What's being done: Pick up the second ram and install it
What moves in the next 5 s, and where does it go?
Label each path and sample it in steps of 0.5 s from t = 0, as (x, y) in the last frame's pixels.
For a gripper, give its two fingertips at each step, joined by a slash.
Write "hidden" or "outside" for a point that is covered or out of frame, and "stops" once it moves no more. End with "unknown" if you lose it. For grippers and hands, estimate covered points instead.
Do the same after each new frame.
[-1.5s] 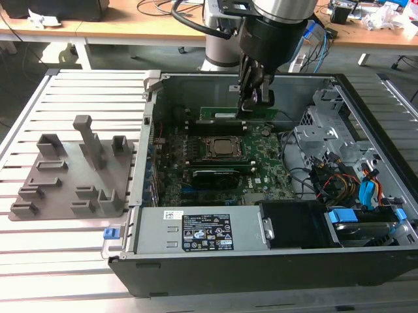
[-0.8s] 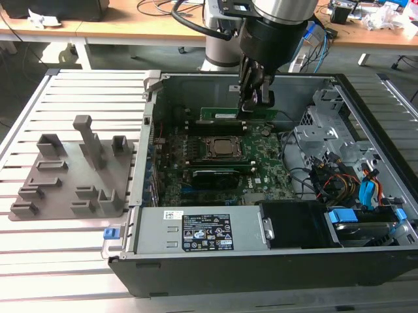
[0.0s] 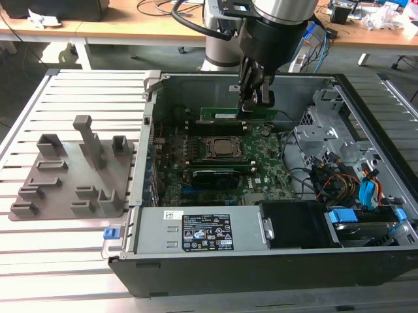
green RAM stick: (238, 115) (238, 118) (237, 121) (237, 125) (236, 127) (236, 130) stops
gripper: (239, 122)/(239, 123) (238, 123)/(239, 125) (238, 126)/(238, 128) (237, 131)/(238, 133) (237, 134)/(237, 136) (237, 136)/(237, 138) stops

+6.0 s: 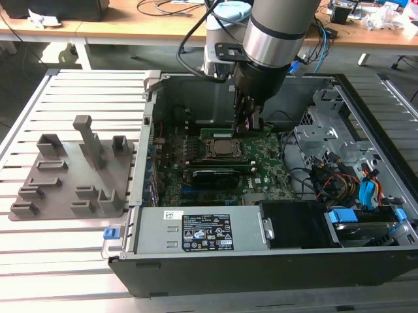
green RAM stick: (234, 134) (234, 136) (234, 138) (233, 140) (233, 142) (229, 147) (226, 152) (224, 155) (223, 158) stops
gripper: (235, 140)/(235, 141) (235, 141)/(235, 142) (235, 143)/(235, 144) (234, 145)/(234, 147) (234, 147)/(234, 149) (230, 152)/(230, 153) (227, 158)/(227, 159) (225, 161)/(225, 163) stops

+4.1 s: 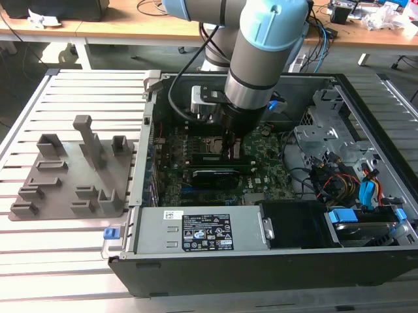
gripper: (223, 163)/(224, 164) (223, 163)/(223, 165) (223, 164)/(223, 165) (223, 164)/(223, 165) (223, 165)/(223, 166) (223, 165)/(223, 167) (223, 165)/(223, 167) (223, 166)/(223, 167) (223, 166)/(223, 168) (223, 163)/(223, 167) (224, 153)/(224, 155)

